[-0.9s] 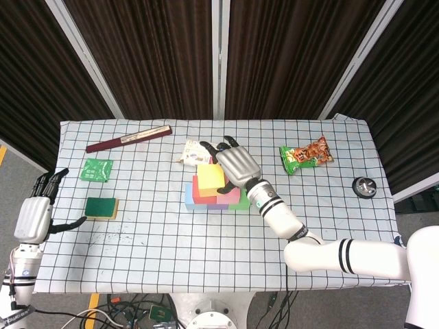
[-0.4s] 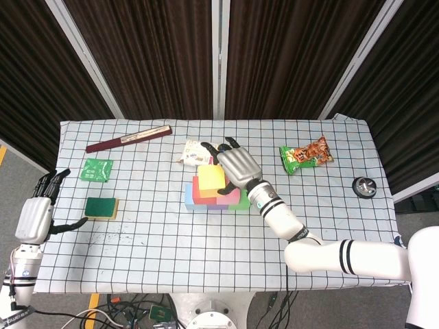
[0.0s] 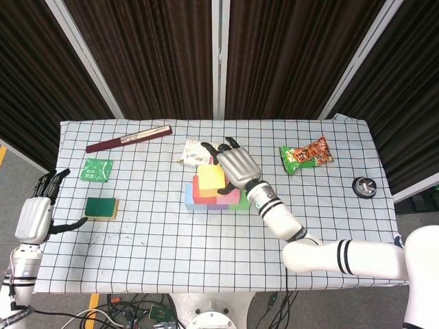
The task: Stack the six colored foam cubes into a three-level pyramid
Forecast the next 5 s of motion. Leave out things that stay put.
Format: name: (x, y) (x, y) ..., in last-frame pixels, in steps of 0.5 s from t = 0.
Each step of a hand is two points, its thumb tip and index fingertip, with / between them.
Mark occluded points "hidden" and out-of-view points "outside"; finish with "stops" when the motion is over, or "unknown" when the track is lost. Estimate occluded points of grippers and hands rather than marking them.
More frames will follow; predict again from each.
left robot hand: (88, 218)/(69, 169) (88, 218)/(69, 169) (89, 218)/(71, 170) (88, 218)/(69, 169) (88, 218)/(69, 169) (89, 218)/(70, 170) (87, 217)/(69, 169) (88, 217)/(70, 169) (89, 218)/(72, 170) (89, 222)/(74, 175) (81, 230)/(69, 182)
right robot hand: (217, 191)/(201, 143) (217, 190)/(202, 141) (219, 190)/(205, 141) (218, 190)/(204, 141) (217, 191)/(202, 142) (216, 191)/(202, 143) (215, 193)/(200, 144) (219, 195)/(203, 147) (249, 193)/(236, 140) (332, 213)/(338, 159) (370, 249)/(381, 199)

